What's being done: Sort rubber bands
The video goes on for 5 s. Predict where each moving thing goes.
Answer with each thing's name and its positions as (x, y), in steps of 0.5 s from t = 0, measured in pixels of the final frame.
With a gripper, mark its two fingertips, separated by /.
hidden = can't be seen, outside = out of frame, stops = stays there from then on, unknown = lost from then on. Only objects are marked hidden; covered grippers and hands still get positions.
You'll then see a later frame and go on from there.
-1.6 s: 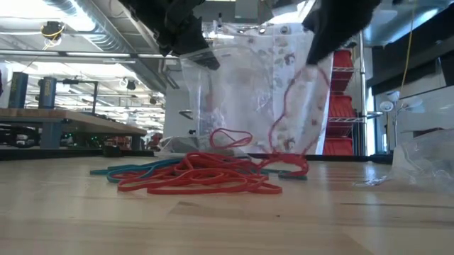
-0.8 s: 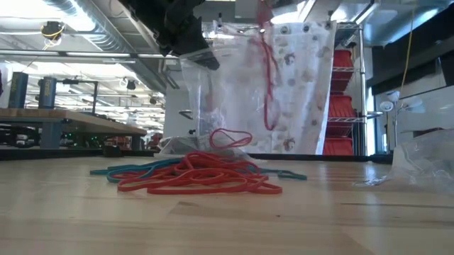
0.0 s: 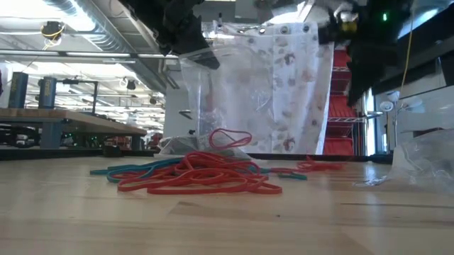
red rubber band: (323, 165) (332, 167) (342, 168) (344, 169) (344, 169) (344, 169) (343, 168) (333, 148) (293, 50) (307, 53) hidden
red rubber band: (316, 166) (317, 166) (319, 166) (319, 166) (319, 166) (319, 166) (319, 166) (314, 154) (287, 99) (311, 127) (326, 167)
red rubber band: (284, 171) (285, 171) (286, 171) (286, 171) (286, 171) (286, 171) (286, 171) (284, 170) (275, 169) (271, 167) (271, 167)
robot's right gripper: (350, 105)/(350, 105) (321, 97)/(316, 99) (303, 134)/(303, 135) (302, 161)/(305, 162) (288, 136)/(288, 137) (302, 145)/(304, 147) (298, 165)/(303, 167) (280, 116)/(281, 117) (287, 3)/(287, 3) (299, 3)/(299, 3) outside

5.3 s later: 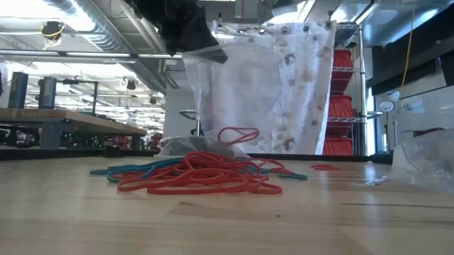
clear plastic bag: (236, 95) (233, 96) (233, 96) (226, 96) (219, 96) (216, 98) (219, 95) (219, 91) (215, 87) (214, 85) (218, 75)
red rubber band: (237, 136) (234, 138) (234, 138) (227, 136) (220, 133) (216, 135) (220, 133) (221, 127) (216, 123) (214, 120) (220, 107)
red rubber band: (243, 4) hidden (226, 14) (228, 26) (230, 38) (233, 48) (228, 55) (225, 59) (225, 65) (223, 68) (225, 60)
robot's left gripper: (226, 61)/(226, 61) (225, 62)/(225, 62) (225, 62)/(225, 62) (221, 53)/(221, 53) (212, 67)/(212, 67) (214, 64)/(214, 64) (217, 62)/(217, 62) (215, 52)/(215, 52) (211, 54)/(212, 54) (211, 55)/(211, 55) (218, 47)/(218, 47)
robot's right gripper: outside outside outside (242, 9)/(242, 9) outside outside (232, 2)/(232, 2) (229, 32)/(229, 32) (255, 5)/(251, 11) (291, 61)/(286, 64) (258, 59)/(256, 68)

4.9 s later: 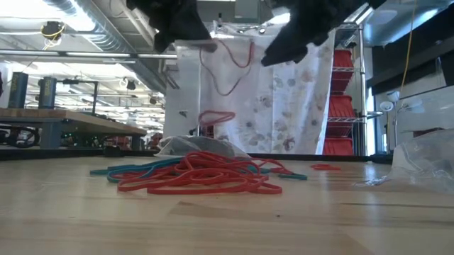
clear plastic bag: (215, 82) (231, 44) (211, 83) (210, 90) (209, 96) (210, 95) stops
red rubber band: (216, 118) (238, 65) (207, 112) (206, 120) (205, 128) (207, 127) (210, 126) stops
red rubber band: (226, 65) (221, 41) (199, 86) (199, 97) (199, 108) stops
red rubber band: (326, 167) (326, 167) (326, 167) (326, 167) (326, 167) (326, 167) (322, 167) (316, 165) (289, 102) (265, 30) (239, 32)
robot's left gripper: (216, 50)/(216, 50) (218, 48)/(218, 48) (214, 55)/(214, 55) (207, 62)/(207, 62) (208, 61)/(208, 61) (209, 60)/(209, 60) (212, 57)/(212, 57) stops
robot's right gripper: (266, 55)/(263, 64) outside/(230, 14) outside/(230, 14) (289, 75)/(285, 81) (321, 140)/(330, 140) (314, 163)/(326, 163) (308, 170)/(318, 170) (303, 169)/(303, 169) (284, 87)/(284, 87) outside outside

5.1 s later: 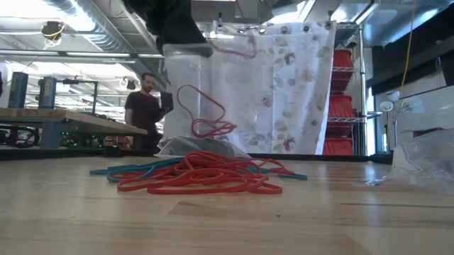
clear plastic bag: (212, 92) (212, 92) (212, 93) (212, 93) (217, 88) (215, 89) (208, 91) (202, 89) (204, 86) (211, 81) (207, 85)
red rubber band: (213, 128) (213, 130) (213, 129) (212, 129) (218, 124) (215, 123) (206, 121) (198, 118) (201, 119) (214, 117) (206, 119)
red rubber band: (201, 106) (201, 106) (202, 106) (201, 107) (208, 102) (206, 103) (198, 103) (190, 101) (192, 99) (197, 96) (190, 93)
red rubber band: (234, 32) (228, 17) (219, 17) (224, 29) (232, 33) (227, 45) (215, 61) (206, 71) (210, 68) (216, 67) (214, 84)
robot's left gripper: (211, 55)/(211, 55) (210, 55)/(210, 55) (211, 56)/(211, 56) (211, 59)/(211, 59) (216, 53)/(216, 53) (212, 63)/(212, 63) (207, 54)/(208, 54) (201, 58)/(201, 58) (204, 55)/(204, 55) (206, 52)/(206, 52) (201, 59)/(201, 59)
robot's right gripper: outside outside outside outside (232, 5)/(232, 5) (229, 0)/(229, 0) (231, 29)/(231, 29) (241, 19)/(240, 22) (260, 55)/(256, 60) (223, 60)/(222, 63) (218, 13)/(217, 21)

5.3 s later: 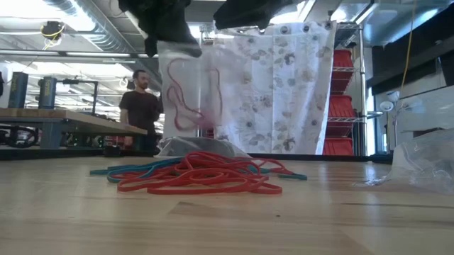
red rubber band: (195, 122) (197, 132) (196, 132) (196, 132) (199, 131) (201, 127) (204, 123) (199, 118) (196, 112) (195, 120) (195, 127)
red rubber band: (184, 92) (186, 109) (185, 110) (185, 110) (187, 108) (188, 105) (189, 101) (187, 98) (186, 95) (186, 100) (184, 108)
red rubber band: (211, 97) (210, 127) (209, 129) (209, 130) (210, 128) (213, 124) (216, 120) (212, 115) (209, 110) (209, 118) (211, 123)
red rubber band: (271, 167) (271, 167) (271, 167) (277, 165) (266, 68) (244, 35) (219, 23) (216, 46) (213, 60) (213, 83) (211, 113)
robot's left gripper: (200, 56)/(200, 56) (193, 65)/(193, 65) (193, 65)/(193, 65) (193, 65)/(193, 65) (195, 63)/(195, 63) (200, 54)/(200, 54) (202, 52)/(202, 52) (203, 54)/(203, 54) (208, 50)/(208, 50) (206, 54)/(206, 54) (200, 60)/(201, 60)
robot's right gripper: (216, 20)/(217, 27) (262, 58)/(257, 63) (276, 147)/(276, 147) (271, 165)/(271, 164) (260, 61)/(260, 61) outside (209, 7)/(209, 7) (225, 43)/(225, 43) (226, 60)/(226, 60) (220, 41)/(224, 47) (258, 70)/(252, 78)

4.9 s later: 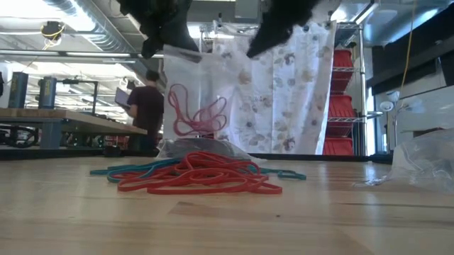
clear plastic bag: (200, 93) (200, 93) (200, 93) (200, 92) (200, 91) (199, 89) (199, 87) (201, 84) (203, 84) (201, 89) (200, 90)
red rubber band: (184, 108) (184, 108) (184, 108) (184, 107) (182, 106) (181, 104) (180, 103) (182, 101) (186, 99) (184, 104) (184, 105)
red rubber band: (211, 123) (211, 122) (212, 121) (212, 120) (213, 119) (215, 118) (214, 117) (216, 115) (217, 114) (213, 118) (213, 119)
red rubber band: (219, 167) (219, 167) (220, 167) (233, 120) (234, 75) (227, 37) (224, 26) (218, 21) (219, 34) (217, 42) (216, 37)
red rubber band: (181, 178) (181, 178) (181, 178) (203, 166) (230, 166) (256, 171) (262, 173) stops
robot's left gripper: (200, 61)/(200, 61) (201, 60)/(201, 60) (201, 60)/(201, 60) (201, 59)/(201, 59) (200, 55)/(200, 55) (199, 54)/(199, 54) (199, 52)/(199, 52) (202, 49)/(202, 49) (203, 49)/(203, 49) (200, 60)/(200, 60) (200, 57)/(200, 57)
robot's right gripper: (253, 48)/(249, 57) (278, 166)/(267, 163) (256, 167)/(252, 167) (260, 115)/(260, 115) outside outside outside outside (217, 3)/(217, 4) (224, 13)/(224, 13) (216, 2)/(216, 2)

